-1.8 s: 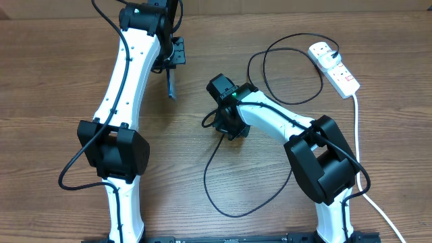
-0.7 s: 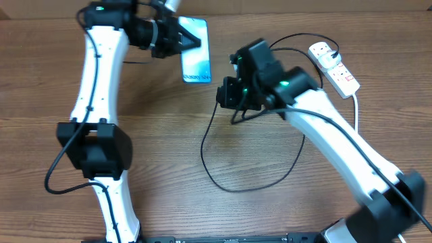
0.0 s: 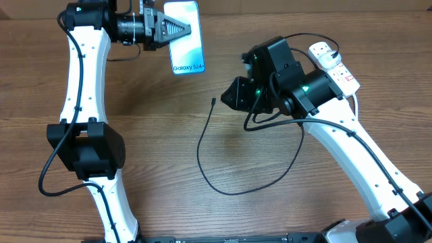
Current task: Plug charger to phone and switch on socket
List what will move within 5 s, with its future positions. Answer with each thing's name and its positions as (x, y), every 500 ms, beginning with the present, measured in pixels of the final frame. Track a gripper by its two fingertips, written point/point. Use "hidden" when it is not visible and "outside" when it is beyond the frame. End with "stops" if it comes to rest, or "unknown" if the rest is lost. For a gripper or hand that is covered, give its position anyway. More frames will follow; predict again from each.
Galaxy S24+ smartphone: (185, 38) (175, 56) (163, 70) (145, 71) (147, 74) (147, 74) (147, 74) (147, 74) (147, 74) (157, 72) (171, 59)
robot's left gripper: (187, 30)/(187, 30) (175, 62)/(175, 62) (154, 63)/(154, 63) (146, 65)/(146, 65) (147, 66)/(147, 66) (147, 66)/(147, 66) (147, 67)/(147, 67) (147, 67)/(147, 67) (147, 67)/(147, 67) (149, 67)/(149, 67) (189, 51)/(189, 51)
robot's right gripper: (224, 100)/(232, 101) (239, 86)/(264, 96) (219, 86)/(243, 95) (208, 89)/(232, 95) (204, 99)/(222, 103) (208, 100)/(224, 104) (213, 108)/(226, 111) (218, 109)/(226, 110) (219, 106)/(223, 107) (220, 107)/(220, 107) (226, 92)/(226, 92)

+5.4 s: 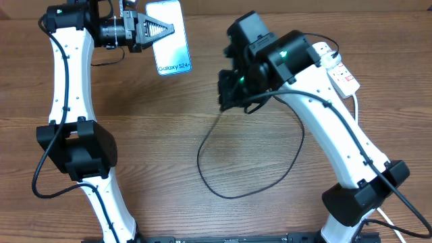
Galaxy S24+ smartphone: (169, 38) (166, 43) (155, 59) (161, 66) (160, 66) (159, 66) (172, 56) (178, 44) (171, 28) (179, 27) (180, 27)
black charger cable plug: (224, 103) (214, 101) (214, 101) (214, 101) (214, 101) (214, 101) (221, 88) (221, 82) (209, 88) (190, 90) (190, 83)
robot's left gripper: (173, 28)/(173, 28) (174, 31)/(174, 31) (153, 57)/(153, 57) (162, 61)/(162, 61) (161, 61)/(161, 61) (161, 62)/(161, 62) (168, 59)/(168, 59) (180, 31)/(180, 31) (175, 23)/(175, 23) (182, 18)/(182, 18) (183, 18)/(183, 18)
robot's right gripper: (220, 104)/(220, 104) (224, 98)/(227, 98) (207, 91)/(230, 95) (212, 101)/(225, 103) (216, 105)/(220, 106) (216, 104)/(216, 104) (224, 89)/(224, 89) (222, 91)/(222, 91) (209, 98)/(209, 98) (192, 97)/(192, 97) (196, 77)/(196, 77)

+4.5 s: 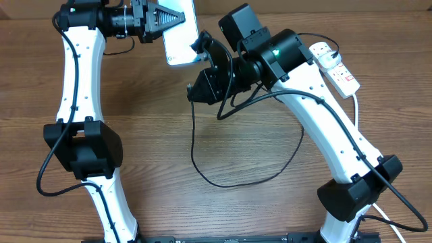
black charger cable plug: (190, 90) (190, 83) (189, 77) (185, 74) (187, 71) stops
robot's right gripper: (192, 97)/(192, 97) (196, 77)/(196, 77) (190, 85)/(190, 85) (188, 85)/(188, 85) (188, 81)/(188, 81) stops

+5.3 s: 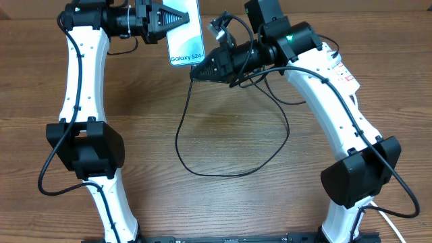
Galaxy S24+ smartphone: (184, 28) (184, 28) (185, 28) (186, 28) (185, 28) (186, 26) (155, 45) (134, 59) stops
black charger cable plug: (193, 70) (194, 74) (190, 75) (190, 71) (189, 70) (194, 72) (210, 78) (222, 92) (225, 113) stops
robot's left gripper: (187, 19)/(187, 19) (187, 18)/(187, 18) (189, 19)/(189, 18) (190, 19)/(190, 19) (190, 19)/(190, 19) (189, 16)/(189, 16) (138, 47)/(138, 47) (131, 56)/(131, 56) stops
robot's right gripper: (195, 78)/(195, 78) (194, 85)/(194, 85) (191, 85)/(191, 85) (190, 81)/(190, 81) (189, 80)/(189, 80) (193, 82)/(193, 82) (214, 81)/(214, 81) (219, 106)/(219, 106) (215, 112)/(229, 116) (218, 109)/(238, 115) (225, 113)/(235, 118)

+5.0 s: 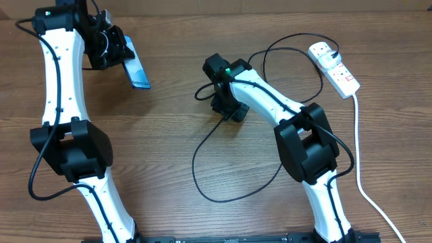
Galaxy S24+ smartphone: (134, 61) (134, 61) (137, 61) (144, 54) (159, 33) (165, 32) (170, 33) (175, 35) (177, 35) (179, 35) (181, 35)
black charger cable plug: (228, 113) (226, 115) (225, 114) (216, 106) (191, 86) (181, 88) (185, 80) stops
robot's left gripper: (132, 57)/(132, 57) (132, 57)/(132, 57) (133, 57)/(133, 57) (150, 50)/(150, 50) (161, 21)/(161, 21) (170, 22)/(170, 22) (172, 23)/(172, 23) (179, 24)/(179, 24) (180, 25)/(180, 24) (181, 25)/(181, 25) (186, 25)/(186, 25)
robot's right gripper: (225, 113)/(236, 118) (222, 117)/(230, 121) (225, 118)/(226, 118) (217, 109)/(217, 109) (191, 94)/(191, 94) (181, 101)/(181, 101) (185, 94)/(185, 94) stops

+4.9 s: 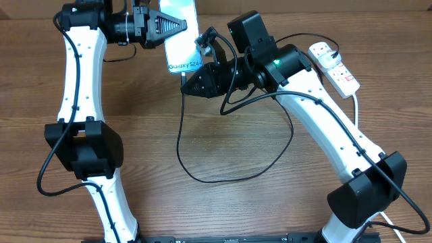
black charger cable plug: (184, 78) (186, 80) (186, 78) (186, 77) (193, 74) (190, 80) stops
robot's right gripper: (185, 92)/(185, 92) (188, 92)/(188, 92) (187, 90)/(187, 90) (188, 90)/(188, 90) (192, 86)/(192, 86) (191, 93)/(191, 93) (189, 92)/(189, 92) (188, 90)/(188, 90) stops

